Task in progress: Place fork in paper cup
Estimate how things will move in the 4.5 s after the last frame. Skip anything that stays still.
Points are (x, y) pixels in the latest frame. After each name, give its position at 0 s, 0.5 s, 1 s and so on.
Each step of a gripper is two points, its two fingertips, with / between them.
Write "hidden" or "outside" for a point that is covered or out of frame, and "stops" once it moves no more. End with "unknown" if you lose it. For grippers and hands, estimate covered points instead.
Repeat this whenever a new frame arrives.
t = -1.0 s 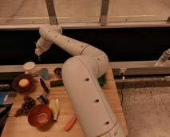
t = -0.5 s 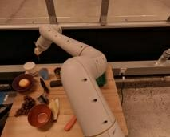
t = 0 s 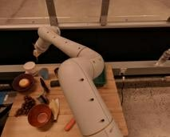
dark plastic fork: (35, 53) (34, 53) (31, 53) (29, 55) (29, 57) (29, 59) (29, 61) (29, 62) (28, 63) (27, 66)
robot's right gripper: (35, 55)/(36, 55) (33, 55)/(34, 54) (31, 56)/(31, 55) (28, 57)/(28, 56) (28, 60)/(29, 59) (29, 61)/(30, 61) (28, 64)/(29, 63) (27, 66)/(29, 64) (23, 70)/(30, 62) (24, 70)/(30, 62)

